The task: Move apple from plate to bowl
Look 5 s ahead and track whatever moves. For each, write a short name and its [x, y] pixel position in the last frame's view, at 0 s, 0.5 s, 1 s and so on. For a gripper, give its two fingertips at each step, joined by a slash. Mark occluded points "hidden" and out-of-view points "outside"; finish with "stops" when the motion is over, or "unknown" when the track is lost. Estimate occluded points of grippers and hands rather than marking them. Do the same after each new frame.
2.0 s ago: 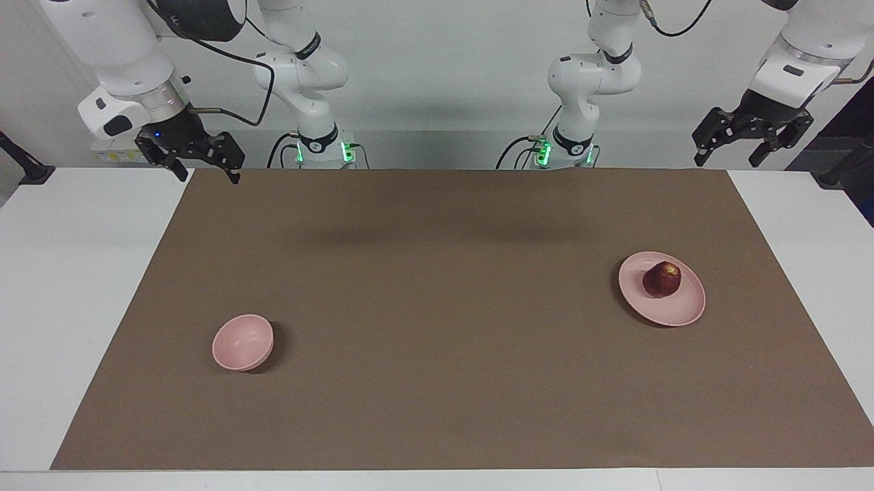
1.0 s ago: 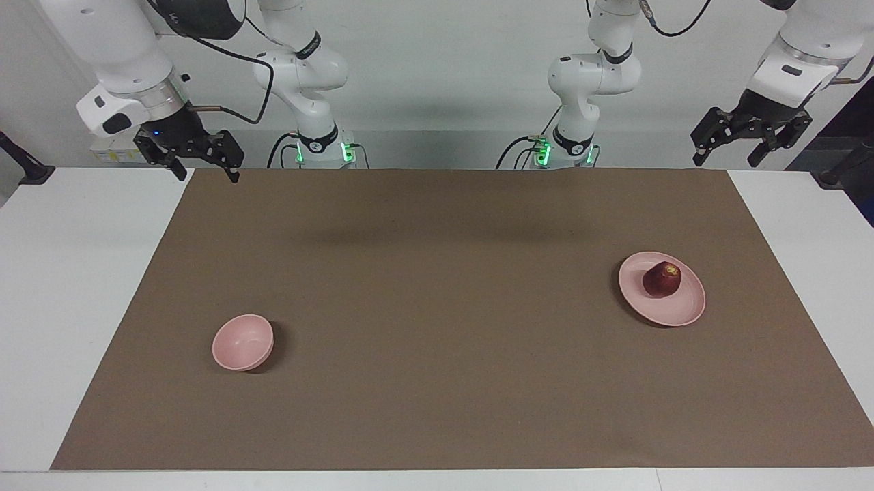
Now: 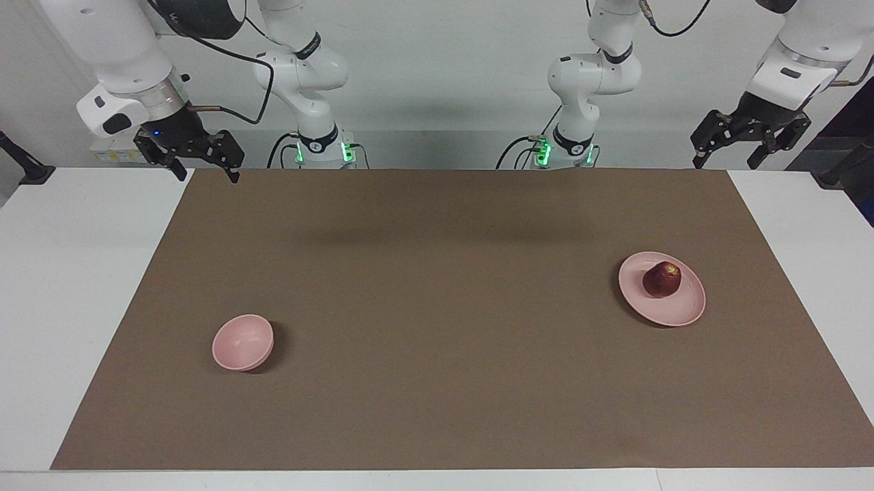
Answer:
dark red apple: [662, 280] [662, 280] [662, 280] [662, 280] [662, 280] [663, 280] [666, 280] [663, 277] [635, 267] [576, 256] [528, 239]
robot's left gripper: [700, 164]/[751, 164] [695, 180]/[745, 181] [696, 217]/[743, 219] [671, 253]/[713, 256] [656, 270]/[695, 272] [650, 284]/[687, 286] [653, 286]/[682, 287] [662, 280]/[692, 283] [628, 269]/[656, 273] [570, 258]/[594, 262] [526, 241]/[547, 247]
robot's right gripper: [185, 177]/[234, 179] [184, 177]/[233, 179] [183, 179]/[232, 181] [184, 179]/[233, 181] [184, 179]/[233, 181] [184, 179]/[233, 181] [185, 179]/[234, 181] [190, 179]/[240, 181] [230, 178]/[278, 174] [276, 182]/[315, 182] [342, 187]/[372, 197]

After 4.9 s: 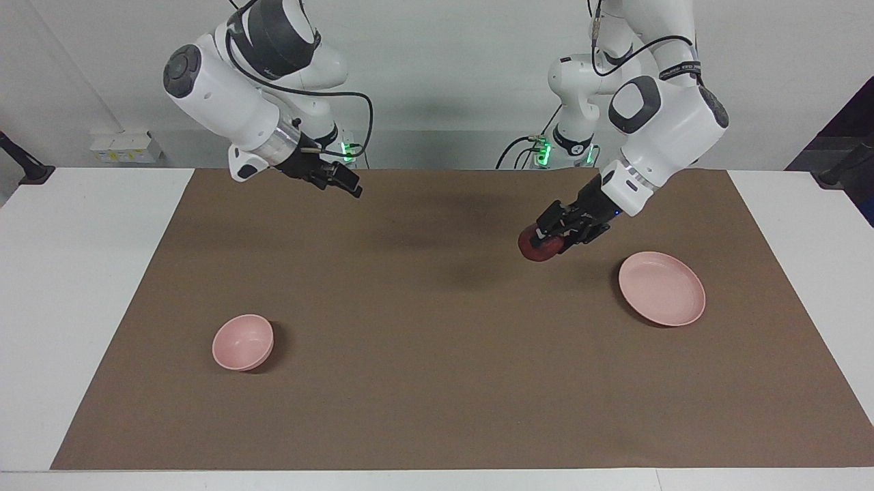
dark red apple: [538, 243] [499, 228] [466, 213] [458, 214] [449, 213] [448, 211] [449, 211] [449, 211] [438, 212] [387, 215] [335, 228]
robot's left gripper: [534, 245]/[557, 251] [497, 227]/[518, 236] [460, 212]/[481, 222] [453, 212]/[474, 222] [442, 211]/[461, 221] [439, 210]/[459, 220] [439, 210]/[459, 220] [439, 207]/[462, 219] [454, 213]/[480, 225] [523, 233]/[558, 240] [587, 228]/[630, 232]
robot's right gripper: [326, 186]/[359, 193] [379, 194]/[405, 210] [406, 196]/[426, 217] [422, 206]/[436, 230] [431, 205]/[441, 232] [438, 207]/[447, 231] [439, 208]/[447, 230] [439, 208]/[447, 230] [428, 213]/[439, 232] [370, 219]/[388, 233] [317, 237]/[340, 245]

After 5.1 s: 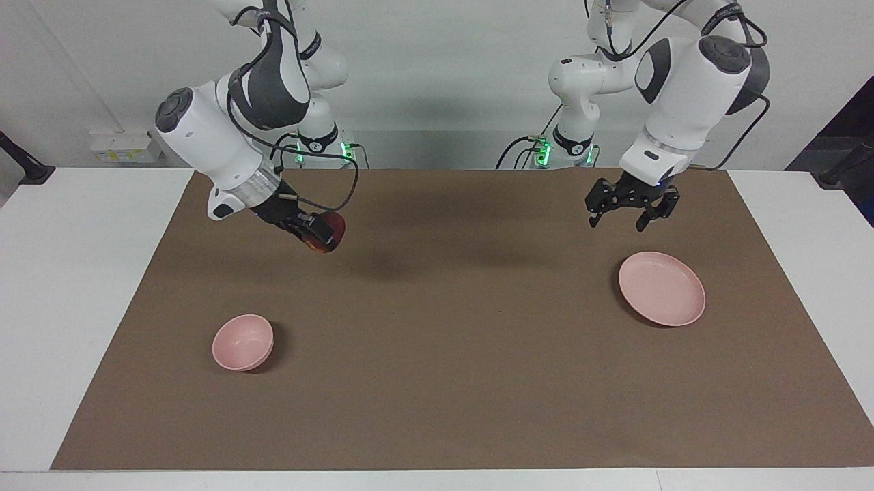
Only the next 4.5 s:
dark red apple: [325, 230] [272, 266] [242, 300] [235, 326] [237, 335] [241, 341] [245, 343] stops
robot's left gripper: [596, 223]/[639, 227] [634, 192]/[682, 195] [652, 177]/[702, 180] [666, 171]/[717, 175] stops
robot's right gripper: [306, 241]/[331, 248] [258, 275]/[289, 275] [225, 310]/[260, 306] [218, 337]/[255, 332] [220, 346]/[256, 341] [218, 346]/[262, 340] [211, 334]/[257, 327] [191, 285]/[240, 281] [188, 221]/[236, 222] [192, 178]/[240, 180]

